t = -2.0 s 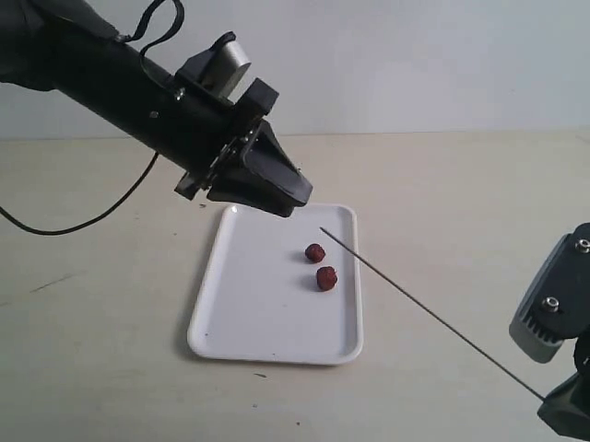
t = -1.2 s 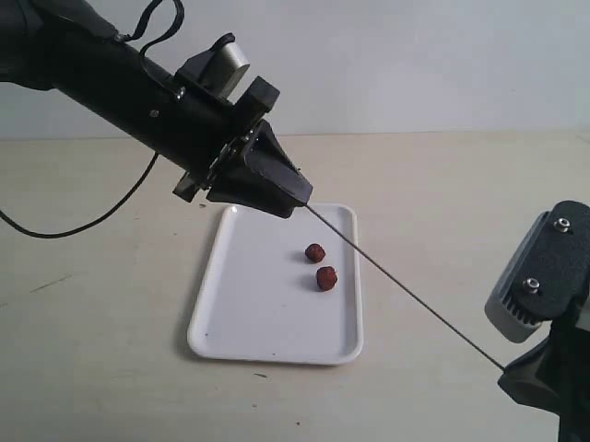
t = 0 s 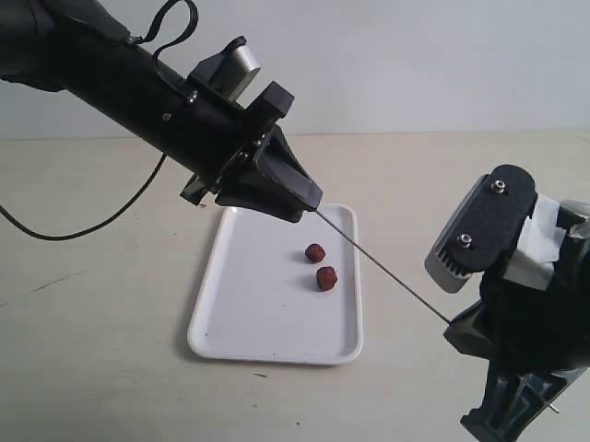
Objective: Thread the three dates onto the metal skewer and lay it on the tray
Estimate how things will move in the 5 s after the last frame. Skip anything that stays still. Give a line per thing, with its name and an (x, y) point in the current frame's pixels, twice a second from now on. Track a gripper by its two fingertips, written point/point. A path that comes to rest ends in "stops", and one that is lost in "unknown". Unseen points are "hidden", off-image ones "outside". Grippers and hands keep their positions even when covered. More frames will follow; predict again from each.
thin metal skewer: (411, 291) (407, 281) (405, 275) (399, 260) (399, 221) (424, 158) (483, 198) (514, 234) (525, 242) (526, 237) (526, 234)
dark red date: hidden hidden (307, 195) (303, 173) (324, 134) (348, 33) (400, 87) (424, 133) (431, 145) (432, 139) (432, 136)
robot's left gripper: (304, 222)/(324, 210) (312, 219)/(332, 206) (306, 229)/(351, 199) (272, 187)/(311, 150) (200, 124)/(231, 81) (180, 98)/(208, 54) (212, 175)/(249, 157) (247, 284)/(268, 322) (305, 232)/(321, 277) (311, 247)/(326, 291) (325, 265)/(339, 310)
robot's right gripper: (450, 339)/(452, 336) (445, 330)/(447, 328) (440, 320)/(441, 318) (431, 306)/(433, 304) (431, 277)/(433, 275) (427, 187)/(429, 185) (509, 261)/(511, 260) (552, 301)/(554, 300) (563, 306)/(565, 304) (566, 300)/(568, 298) (565, 297)/(567, 295)

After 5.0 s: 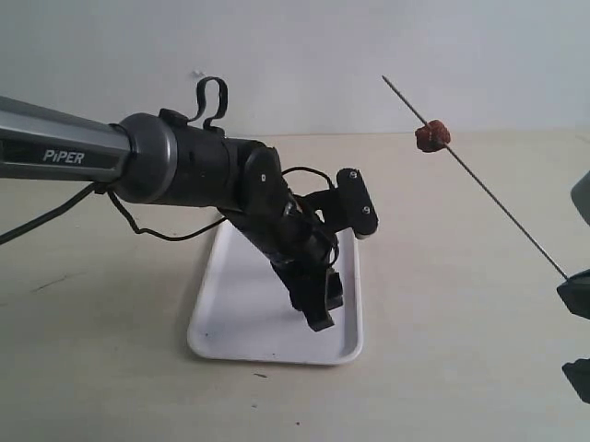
thin metal skewer: (526, 234) (526, 234) (526, 234) (526, 234) (525, 243) (517, 289) (510, 334) (476, 365) (442, 371) (434, 364) (425, 353)
dark red date: (432, 136) (432, 136) (432, 136) (432, 136) (428, 146) (406, 198) (384, 249) (352, 290) (324, 300) (321, 295) (319, 291)
dark red date: hidden hidden hidden hidden hidden hidden (254, 211) (251, 227) (251, 241) (266, 254) (285, 266)
robot's left gripper: (325, 265)/(339, 310) (328, 261)/(341, 301) (325, 273)/(337, 313) (324, 271)/(335, 311) (326, 273)/(333, 299) (296, 193)/(296, 224) (259, 200)/(248, 231) (258, 214)/(242, 244) (259, 229)/(240, 259) (263, 235)/(242, 265) (280, 245)/(258, 276)
robot's right gripper: (565, 297)/(567, 295) (565, 297)/(567, 295) (565, 297)/(567, 295) (564, 297)/(566, 295) (564, 299)/(566, 297) outside (566, 392)/(567, 390) (535, 419)/(536, 417) (497, 422)/(498, 420) (489, 415)/(490, 412) (480, 411)/(481, 408)

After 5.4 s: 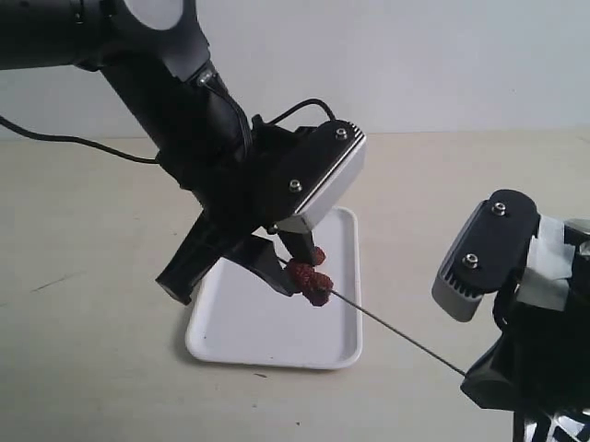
thin metal skewer: (418, 344) (410, 334) (404, 327) (419, 323) (484, 298) (552, 282) (571, 288) stops
dark red date: (317, 288) (347, 299) (371, 308) (388, 306) (453, 277) (516, 255) (534, 261) (540, 267) stops
dark red date: (300, 275) (329, 283) (352, 290) (369, 286) (434, 258) (497, 235) (514, 240) (520, 246) stops
robot's left gripper: (312, 266)/(287, 298) (358, 277)/(334, 313) (369, 271)/(339, 316) (378, 227)/(345, 301) (266, 73)/(272, 143) (218, 212)/(260, 236) (282, 228)/(326, 254) (289, 237)/(327, 264) (289, 244)/(325, 272) (291, 247)/(324, 274) (295, 249)/(320, 270)
robot's right gripper: (467, 392)/(468, 389) (451, 376)/(452, 373) (449, 374)/(450, 372) (461, 377)/(463, 375) (503, 374)/(505, 372) (588, 332)/outside outside stops

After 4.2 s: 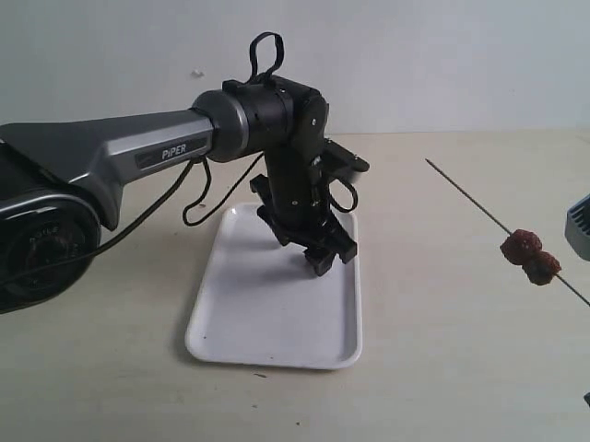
thin metal skewer: (573, 291) (573, 291) (573, 291) (573, 291) (575, 292) (580, 297) (579, 314) (559, 370) (560, 371) (536, 365) (519, 361)
dark red date: (541, 268) (541, 268) (541, 268) (541, 268) (542, 269) (547, 274) (544, 291) (516, 345) (518, 349) (495, 344) (477, 341)
dark red date: (521, 247) (521, 247) (521, 247) (521, 247) (522, 248) (527, 253) (523, 271) (491, 325) (493, 329) (470, 326) (453, 324)
dark red date: hidden hidden hidden hidden hidden hidden hidden (317, 188) (346, 222) (337, 234) (330, 244)
robot's left gripper: (289, 243)/(325, 273) (292, 247)/(323, 273) (295, 250)/(320, 270) (297, 253)/(316, 269) (297, 253)/(316, 269) (299, 255)/(313, 266) (287, 210)/(293, 228) (309, 170)/(308, 189) (347, 214)/(337, 235) (334, 239)/(320, 258) (333, 238)/(318, 258)
robot's right gripper: outside outside outside outside outside outside outside outside outside outside (570, 412)/(571, 409)

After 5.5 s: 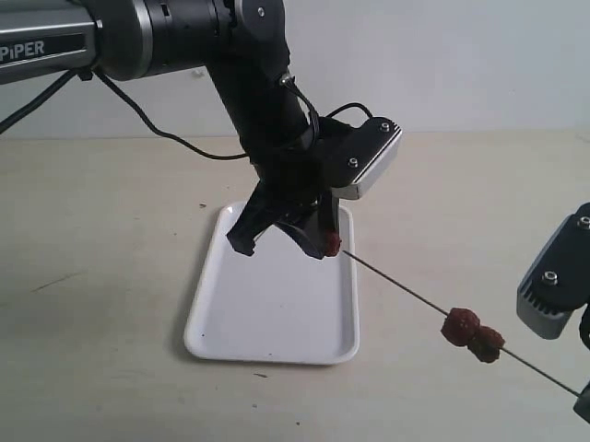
thin metal skewer: (526, 364) (497, 346) (468, 328) (446, 313) (443, 307) (410, 288) (357, 261) (307, 242) (280, 256) (288, 269) (278, 264)
dark red date: (486, 344) (460, 328) (434, 312) (417, 300) (423, 299) hidden hidden hidden hidden hidden hidden
dark red date: (461, 327) (437, 312) (413, 298) (396, 286) (404, 283) (382, 263) (342, 233) (310, 208) hidden hidden hidden
dark red date: (330, 244) (343, 253) (357, 262) (372, 270) (382, 268) (367, 250) (334, 220) (308, 197) hidden hidden hidden
robot's left gripper: (333, 238)/(318, 258) (340, 240)/(325, 259) (352, 246)/(336, 266) (379, 266)/(361, 286) (388, 267)/(371, 289) (382, 229)/(362, 280) (166, 95)/(169, 97) outside outside outside outside
robot's right gripper: (583, 416)/(585, 414) (574, 407)/(575, 405) (528, 381)/(529, 378) (492, 352)/(493, 350) (489, 350)/(491, 348) (490, 346)/(492, 344) (431, 342)/(433, 341) (306, 268)/(308, 268) (281, 287)/(283, 288) (283, 298)/(296, 301) (271, 293)/(307, 298)

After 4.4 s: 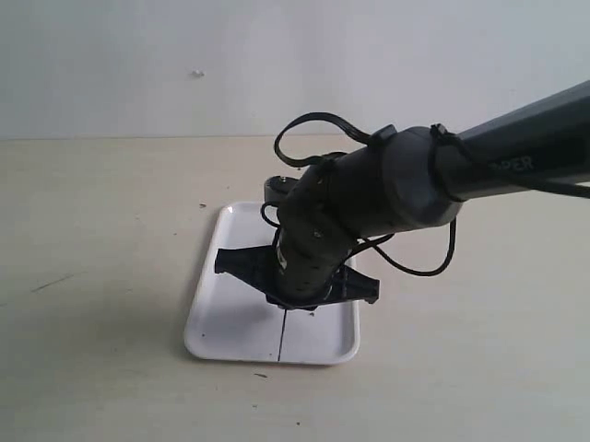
thin metal skewer: (289, 270) (280, 265) (291, 272) (305, 276) (311, 277) stops
robot's right gripper: (288, 301)/(292, 302) (271, 293)/(306, 299) (263, 290)/(300, 294) (273, 259)/(311, 261) (385, 179)/(386, 179) (501, 221)/(502, 221) (564, 177)/(564, 177) outside outside outside outside

